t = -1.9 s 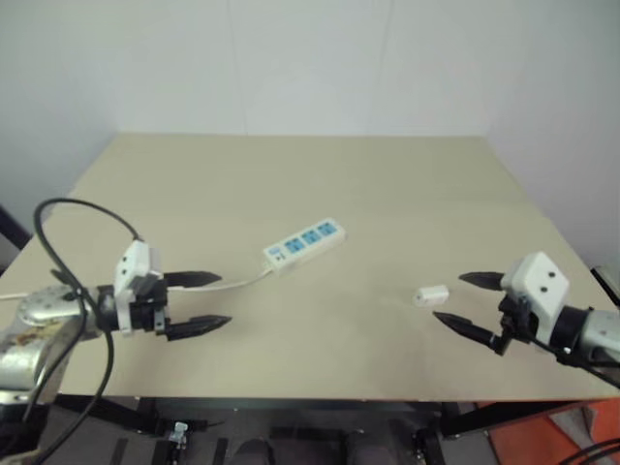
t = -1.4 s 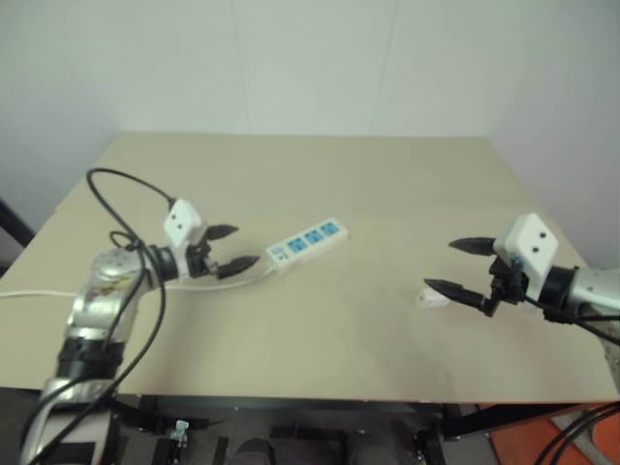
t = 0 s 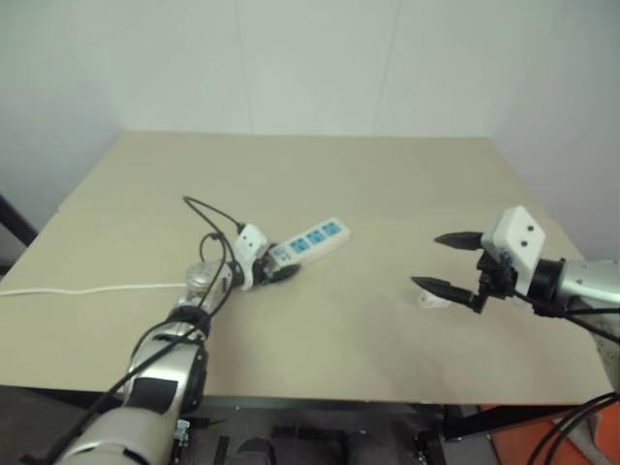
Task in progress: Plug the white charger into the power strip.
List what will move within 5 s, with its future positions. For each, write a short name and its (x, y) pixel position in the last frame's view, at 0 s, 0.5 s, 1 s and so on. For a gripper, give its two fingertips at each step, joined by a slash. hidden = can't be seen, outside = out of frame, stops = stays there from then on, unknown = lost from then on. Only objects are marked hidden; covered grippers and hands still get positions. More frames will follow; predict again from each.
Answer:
white power strip with blue sockets: (309, 244) (326, 288) (341, 329) stops
white charger: (433, 296) (433, 296) (433, 296) (433, 296) (433, 296) (417, 270) (365, 259) (329, 288) (318, 302) (315, 304) (315, 306)
left gripper: (281, 245)/(301, 265) (295, 277)/(307, 307) (308, 307)/(311, 346) stops
right gripper: (433, 239)/(410, 278) (427, 250)/(414, 290) (421, 263)/(420, 303) (422, 275)/(427, 314) (421, 285)/(424, 317) (405, 264)/(403, 282) (354, 249)/(348, 261) (319, 274)/(313, 286) (309, 289)/(303, 301) (305, 292)/(298, 306) (306, 293)/(299, 307)

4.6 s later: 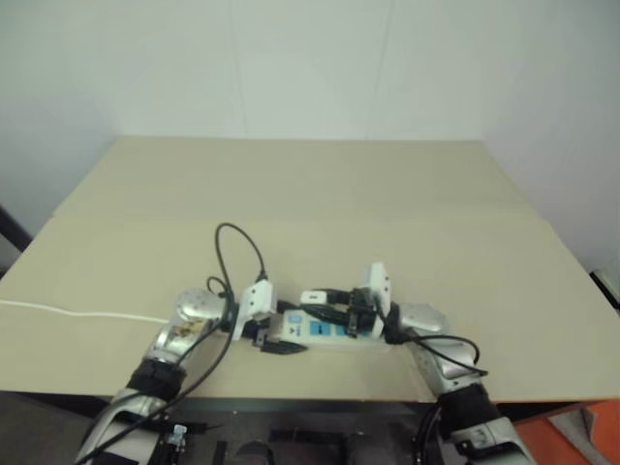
white charger: (315, 305) (316, 307) (321, 310) (323, 313) (321, 315) (319, 316) (317, 316) (316, 317) (323, 315) stops
left gripper: (304, 309)/(308, 348) (304, 309)/(309, 349) (305, 311)/(310, 350) (305, 312)/(310, 351) (302, 313)/(308, 351) (300, 314)/(306, 352) (299, 314)/(305, 353) (298, 315)/(303, 353) (298, 304)/(301, 343) (277, 291)/(279, 332) (242, 287)/(248, 327)
right gripper: (305, 292)/(298, 306) (307, 293)/(301, 308) (313, 296)/(307, 313) (315, 299)/(310, 316) (313, 301)/(307, 318) (311, 302)/(305, 320) (310, 302)/(304, 321) (308, 301)/(305, 335) (318, 300)/(314, 338) (392, 270)/(386, 306) (438, 270)/(427, 307)

